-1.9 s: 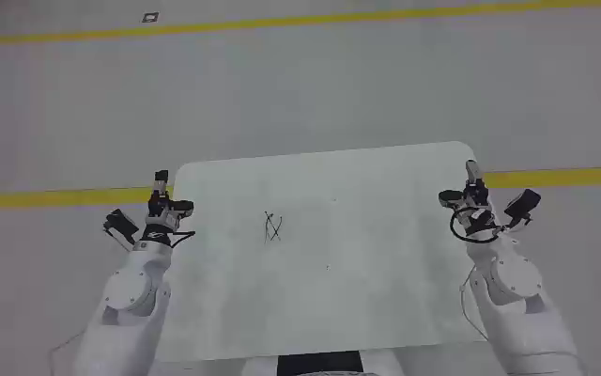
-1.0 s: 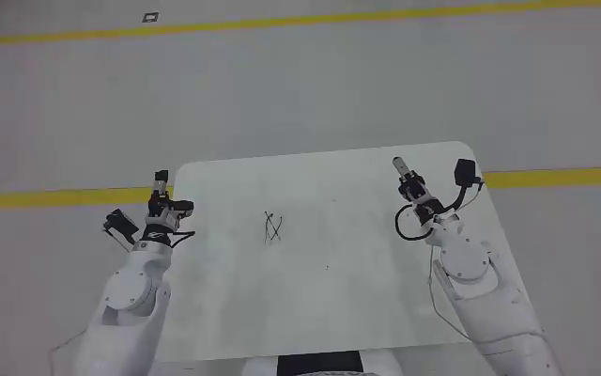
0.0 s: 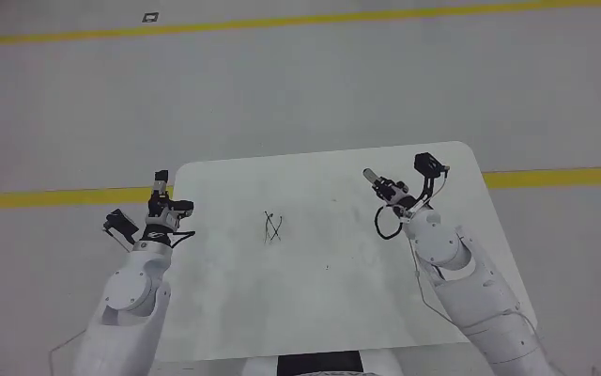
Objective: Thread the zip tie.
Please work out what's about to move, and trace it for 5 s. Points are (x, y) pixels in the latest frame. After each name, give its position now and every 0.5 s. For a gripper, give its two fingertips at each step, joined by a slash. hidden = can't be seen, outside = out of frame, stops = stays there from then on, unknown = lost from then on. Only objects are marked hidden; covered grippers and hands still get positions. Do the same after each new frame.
robot's left gripper: (184, 203)/(161, 171) (184, 203)/(161, 171) (184, 203)/(161, 171) (184, 203)/(161, 171) (184, 203)/(161, 171) (204, 218)/(204, 187) (205, 218)/(204, 187) (205, 218)/(204, 187) (220, 232)/(230, 201) (241, 228)/(260, 199) (247, 228)/(270, 202)
robot's right gripper: (363, 170)/(393, 189) (360, 173)/(392, 191) (359, 180)/(394, 197) (358, 189)/(394, 204) (347, 206)/(385, 215) (347, 206)/(385, 215) (338, 205)/(370, 212) (330, 221)/(354, 222) (330, 228)/(344, 232) stops

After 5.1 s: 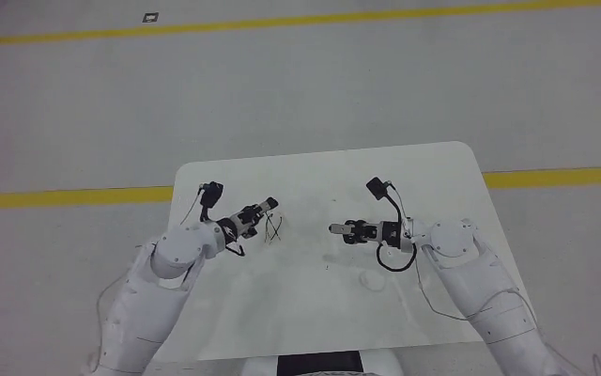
robot's left gripper: (249, 225)/(275, 200) (252, 224)/(282, 201) (253, 230)/(285, 209) (254, 225)/(288, 208) (250, 226)/(290, 215) (250, 226)/(290, 214) (250, 226)/(290, 214) (254, 218)/(296, 209) (253, 229)/(298, 222) (247, 227)/(293, 221) (244, 223)/(292, 216)

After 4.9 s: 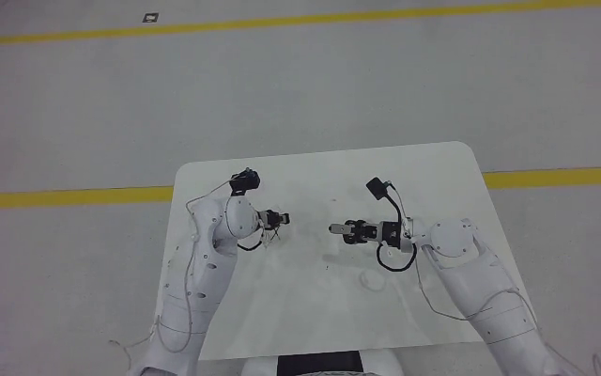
robot's left gripper: (241, 223)/(290, 217) (249, 222)/(296, 214) (247, 225)/(287, 215) (261, 223)/(280, 218) (266, 221)/(276, 219) (269, 223)/(277, 222) (266, 223)/(279, 220) (264, 224)/(279, 221) (265, 223)/(278, 221) (272, 222)/(272, 222) (269, 219)/(269, 219)

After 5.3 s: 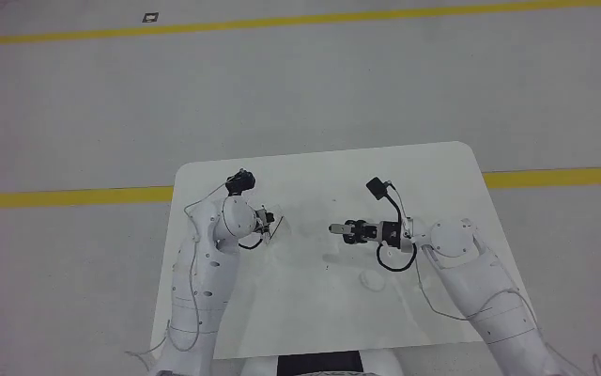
black zip tie: (267, 222) (266, 221) (264, 220) (259, 221) (255, 227) (249, 230) (244, 233) (240, 236) (244, 240) (251, 248) (258, 248)
robot's left gripper: (266, 219)/(267, 219) (266, 219)/(267, 219) (264, 212)/(264, 212) (259, 220)/(259, 220) (258, 228)/(258, 228) (254, 227)/(254, 227) (249, 235)/(249, 235) (244, 236)/(244, 236) (247, 241)/(247, 241) (253, 247)/(253, 247) (262, 247)/(263, 247)

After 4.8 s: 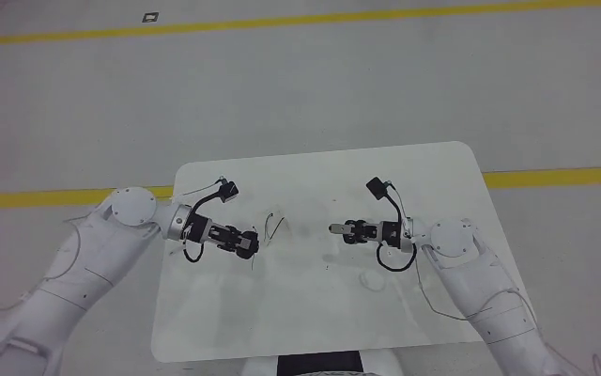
robot's right gripper: (330, 228)/(344, 232) (330, 228)/(344, 232) (304, 242)/(329, 238) (286, 230)/(314, 225) (279, 209)/(303, 208) (274, 205)/(300, 203) (264, 204)/(292, 203) (261, 214)/(282, 212) (261, 215)/(272, 213) (259, 218)/(268, 215) (259, 222)/(266, 219)

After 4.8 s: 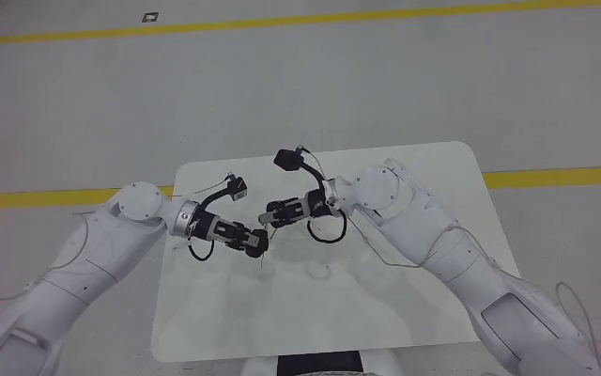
black zip tie: (263, 247) (263, 247) (263, 247) (264, 247) (267, 244) (270, 229) (270, 213) (271, 201) (273, 197) (279, 188) (281, 186)
robot's left gripper: (268, 246)/(268, 246) (268, 246)/(268, 246) (268, 246)/(268, 246) (268, 246)/(268, 246) (268, 247)/(268, 246) (259, 247)/(265, 241) (258, 246)/(264, 241) (259, 215)/(276, 219) (256, 213)/(274, 216) (254, 194)/(279, 207) (260, 189)/(285, 204)
robot's right gripper: (258, 221)/(268, 218) (258, 223)/(266, 220) (258, 226)/(265, 222) (261, 225)/(261, 224) (261, 224)/(262, 223) (264, 217)/(264, 217) (269, 201)/(269, 201) (275, 182)/(275, 183) (277, 181)/(277, 181) (290, 169)/(291, 170) (292, 168)/(292, 168)

